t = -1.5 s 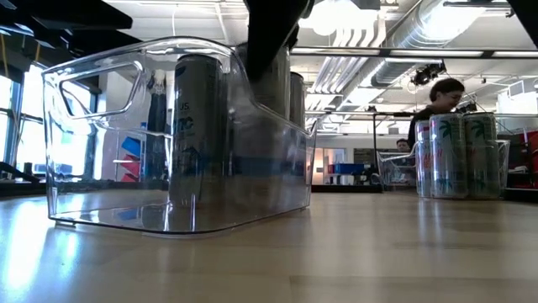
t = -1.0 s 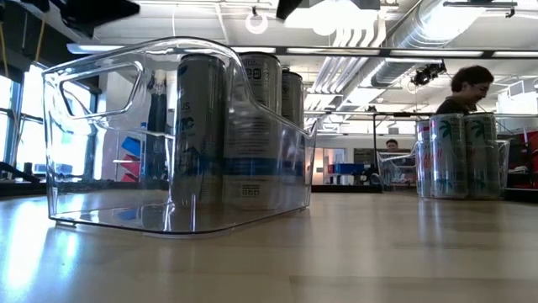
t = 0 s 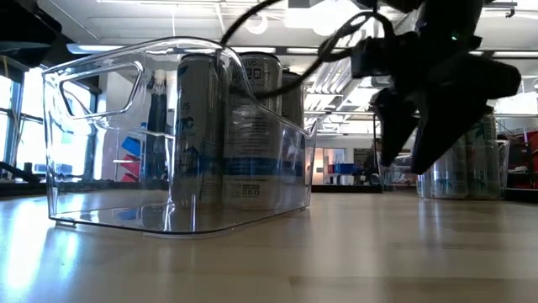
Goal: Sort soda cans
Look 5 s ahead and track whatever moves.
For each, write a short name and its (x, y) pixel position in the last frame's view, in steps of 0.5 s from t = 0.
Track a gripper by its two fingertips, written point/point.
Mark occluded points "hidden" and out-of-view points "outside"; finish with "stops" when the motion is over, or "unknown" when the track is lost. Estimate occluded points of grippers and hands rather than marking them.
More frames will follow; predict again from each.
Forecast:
clear plastic bin: (181, 139) (213, 143) (245, 146) (277, 150) (337, 153) (387, 158) (385, 164) (366, 166) (355, 165) (355, 165) (360, 165)
white can with blue stripe: (252, 131) (273, 132) (293, 133) (314, 134) (359, 135) (396, 139) (390, 146) (341, 163) (318, 166) (319, 166) (326, 168)
white can with blue stripe: (281, 138) (305, 138) (329, 138) (353, 138) (399, 138) (444, 141) (434, 146) (391, 155) (369, 155) (368, 154) (378, 153)
white can with blue stripe: (199, 131) (226, 134) (252, 137) (278, 140) (324, 142) (371, 146) (382, 150) (376, 153) (356, 153) (356, 153) (360, 153)
white can with blue stripe: hidden hidden hidden hidden hidden hidden hidden (408, 150) (392, 150) (392, 150) (396, 150)
robot's left gripper: (52, 31)/outside (60, 70)/(34, 52) (104, 105)/(95, 95) (162, 110)/(163, 103) (175, 100)/(176, 95) (175, 99)/(175, 96) (170, 96)/(170, 93) (166, 99)/(164, 95) (162, 99)/(159, 95) (161, 103)/(159, 100) (170, 107)/(170, 105)
robot's right gripper: (412, 173)/(385, 166) (373, 97)/(325, 96) (337, 162)/(309, 146) (357, 143)/(357, 143) (404, 140)/(404, 140) (429, 144)/(429, 144) (402, 150)/(402, 150) (332, 151)/(332, 151) (294, 131)/(304, 135) (316, 72)/(321, 74) (324, 111)/(325, 111)

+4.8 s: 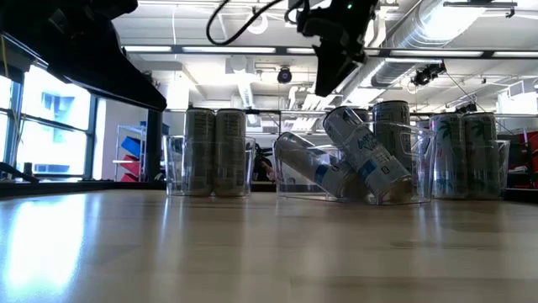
clear plastic bin: (355, 165) (369, 166) (383, 167) (398, 168) stops
white can with blue stripe: (319, 166) (336, 171) (353, 176) (370, 181) stops
white can with blue stripe: (368, 154) (392, 151) (415, 149) (439, 146) (434, 148) (432, 149) (432, 150) (432, 151) (431, 151) (440, 120) (446, 130)
white can with blue stripe: (356, 153) (367, 153) (379, 153) (391, 152) (390, 152) stops
white can with blue stripe: (392, 150) (403, 150) (414, 151) (425, 151) (425, 151) (425, 151) (425, 151) (425, 151) (425, 151) (420, 151) (420, 151)
robot's left gripper: (167, 106)/(166, 103) (170, 108)/(170, 105) (170, 108)/(170, 105) (170, 109)/(169, 106) (169, 110)/(168, 107) (170, 109)/(169, 107) (179, 117)/(179, 115) (212, 102)/(213, 97) stops
robot's right gripper: (318, 97)/(323, 98) (341, 112)/(341, 112) (370, 108)/(370, 108) (423, 95)/(423, 95) (429, 75)/(429, 75) (429, 55)/(428, 60) (444, 100)/(433, 97) (416, 127)/(406, 118) (401, 128)/(396, 122) (409, 84)/(418, 85) (421, 82)/(433, 90)

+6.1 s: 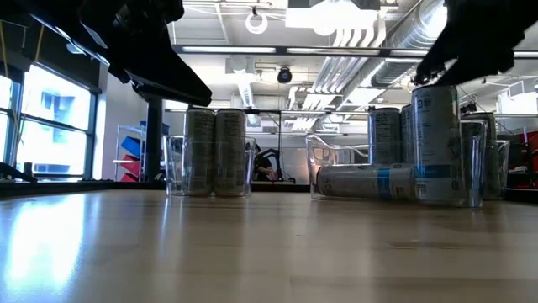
clear plastic bin: (397, 168) (397, 168) (397, 168) (399, 167) (401, 160) (395, 151) (393, 160) stops
white can with blue stripe: (368, 182) (368, 182) (368, 182) (368, 181) (361, 179) (348, 175) (344, 182) stops
white can with blue stripe: (438, 145) (439, 145) (439, 145) (436, 143) (439, 131) (453, 116) (448, 126) stops
white can with blue stripe: (385, 152) (385, 152) (385, 152) (388, 151) (387, 146) (375, 138) (369, 141) stops
white can with blue stripe: (419, 151) (419, 151) (419, 151) (419, 151) hidden (421, 136) (417, 139) stops
robot's left gripper: (211, 102)/(211, 97) (210, 103)/(210, 98) (210, 103)/(210, 98) (210, 103)/(210, 98) (211, 101)/(211, 96) (221, 75)/(220, 69) (221, 71)/(218, 66) outside (321, 84)/(300, 86) (319, 158)/(298, 165) (321, 141)/(300, 149)
robot's right gripper: (418, 75)/(433, 92) (527, 67)/(474, 85) (500, 134)/(472, 128) (469, 135)/(468, 135) (462, 113)/(461, 113) (516, 87)/(516, 87) outside/(493, 90) outside outside outside outside

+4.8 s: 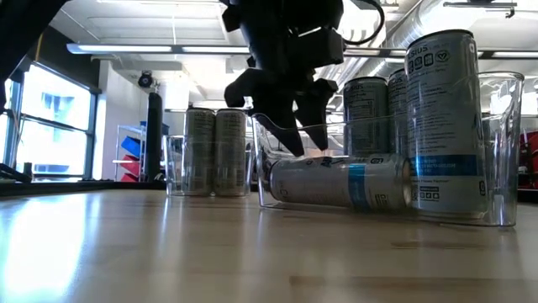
white can with blue stripe: (446, 124) (446, 124) (439, 124) (434, 124) (434, 124) (434, 124) (436, 124) (437, 123) (442, 124) (447, 124) (449, 125)
robot's left gripper: (320, 158)/(297, 165) (335, 142)/(313, 152) (319, 178)/(293, 185) (315, 184)/(292, 188) (315, 185)/(291, 189) (318, 191)/(292, 197) (327, 164)/(300, 169) (315, 182)/(289, 187) (314, 197)/(297, 202) (322, 173)/(306, 177) (320, 162)/(302, 164)

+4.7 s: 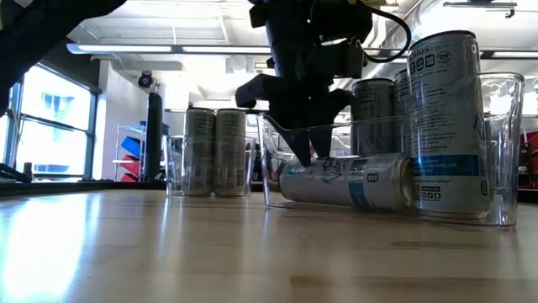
robot's left gripper: (322, 163)/(306, 165) (320, 162)/(297, 163) (327, 145)/(318, 145) (339, 181)/(327, 186) (345, 155)/(335, 160) (331, 168)/(323, 171) (335, 148)/(330, 152) (327, 175)/(317, 182) (332, 188)/(319, 197) (327, 190)/(318, 195) (324, 170)/(318, 173)

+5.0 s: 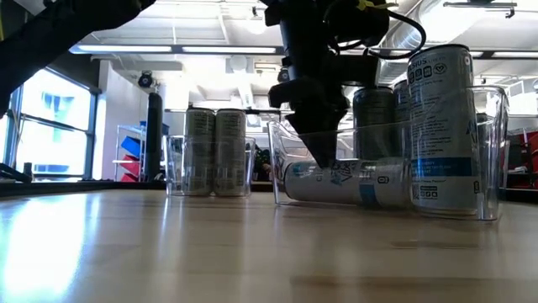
white can with blue stripe: (443, 130) (443, 130) (443, 130) (443, 130) (443, 130) (443, 130) (443, 130) (443, 114) (378, 0) (288, 38) (263, 78)
robot's left gripper: (324, 170)/(318, 173) (322, 154)/(316, 155) (318, 150)/(310, 148) (324, 57)/(318, 40) (236, 46)/(234, 38) (192, 69)/(189, 61) (185, 72)/(182, 65) (185, 72)/(182, 64) (185, 72)/(182, 64) (165, 93)/(163, 85) (158, 99)/(156, 91)
robot's right gripper: outside outside outside outside outside/(393, 2) outside/(367, 34) (441, 52)/(409, 74) (459, 92)/(432, 104) outside outside/(294, 3) (276, 46)/(253, 68)

